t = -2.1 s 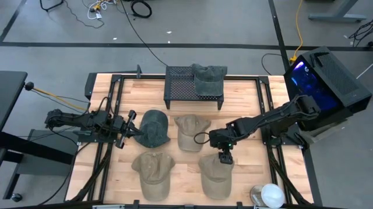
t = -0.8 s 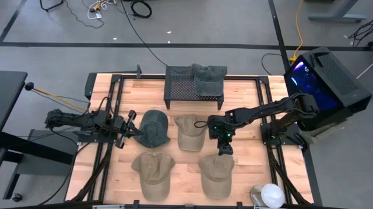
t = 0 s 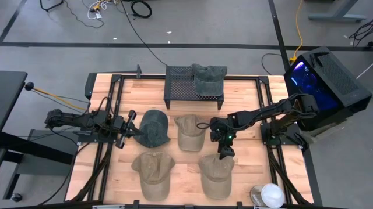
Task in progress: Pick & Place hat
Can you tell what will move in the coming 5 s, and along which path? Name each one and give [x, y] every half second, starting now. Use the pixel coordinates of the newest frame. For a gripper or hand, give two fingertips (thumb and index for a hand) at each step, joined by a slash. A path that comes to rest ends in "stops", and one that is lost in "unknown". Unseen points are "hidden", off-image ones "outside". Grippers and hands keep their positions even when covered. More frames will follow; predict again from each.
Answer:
tan baseball cap: [216, 176] [216, 176] [216, 175] [216, 175] [215, 175] [213, 174] [211, 168] [205, 159] [198, 146] [193, 129] [192, 117]
robot's right gripper: [220, 160]/[218, 154] [220, 160]/[218, 155] [218, 158]/[217, 156] [217, 158]/[217, 157] [218, 158]/[217, 157] [215, 159]/[214, 158] [217, 159]/[216, 158] [213, 153]/[212, 152] [208, 145]/[207, 143] [204, 126]/[204, 125] [203, 112]/[202, 110]

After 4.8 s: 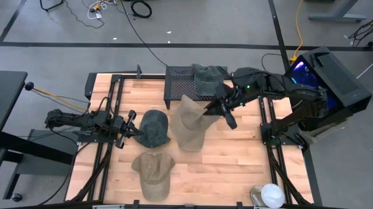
tan baseball cap: [192, 118] [192, 115] [191, 114] [190, 113] [188, 109] [187, 105] [189, 99] stops
robot's right gripper: [203, 114]/[203, 112] [202, 109]/[201, 107] [202, 109]/[201, 108] [201, 107]/[201, 105] [199, 105]/[199, 103] [199, 98]/[198, 96] [200, 90]/[199, 89] stops

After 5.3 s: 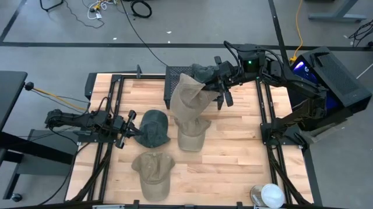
tan baseball cap: [190, 97] [191, 93] [191, 93] [191, 94] [186, 89] [180, 84] [182, 84] [182, 84] [179, 83] [181, 73] [178, 69]
robot's right gripper: [200, 88]/[200, 86] [200, 85]/[200, 83] [201, 85]/[200, 83] [201, 85]/[200, 83] [193, 78]/[192, 77] [186, 80]/[185, 78] [190, 69]/[189, 68] [185, 73]/[185, 72] [186, 72]/[186, 71] [185, 63]/[184, 62] [184, 56]/[183, 54]

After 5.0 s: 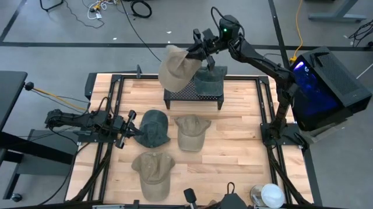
hand on the left: outside outside outside outside outside [198, 188]/[188, 187] [199, 187]/[191, 181] [201, 192]/[189, 180] [201, 195]/[191, 173] [200, 195]/[191, 168] [200, 195]/[190, 162]
robot's right gripper: [184, 56]/[183, 54] [177, 55]/[177, 53] [175, 62]/[174, 61] [178, 61]/[178, 60] [178, 61]/[178, 60] [178, 60]/[177, 59] [178, 60]/[177, 59] [178, 60]/[177, 59] [178, 60]/[177, 59] [180, 61]/[179, 60] [182, 61]/[181, 60]

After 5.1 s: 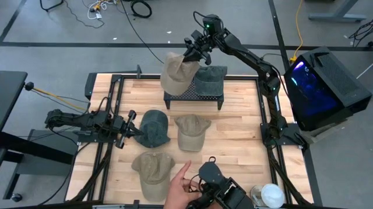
tan baseball cap: [178, 74] [179, 74] [179, 75] [180, 78] [181, 81] [181, 80] [183, 77] [185, 77] stops
robot's right gripper: [182, 61]/[181, 60] [183, 61]/[182, 61] [183, 62]/[182, 61] [185, 66]/[184, 65] [185, 70]/[184, 70] [184, 68]/[183, 68] [187, 65]/[186, 64] [187, 65]/[186, 65] [187, 66]/[186, 65] [187, 65]/[184, 63] [183, 62]/[180, 59]

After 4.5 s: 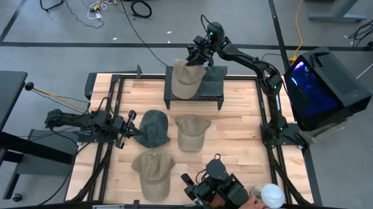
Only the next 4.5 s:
hand on the right: [243, 205]/[255, 196] [243, 205]/[254, 196] [243, 205]/[254, 196] [243, 205]/[254, 196] [244, 206]/[252, 199] [244, 207]/[251, 200] [242, 208]/[247, 203] stops
robot's right gripper: [187, 65]/[184, 63] [183, 62]/[180, 59] [182, 60]/[179, 56] [183, 61]/[179, 57] [180, 63]/[176, 58] [179, 65]/[175, 59] [178, 66]/[173, 60] [177, 69]/[171, 63] [177, 67]/[172, 61] [176, 65]/[172, 59]

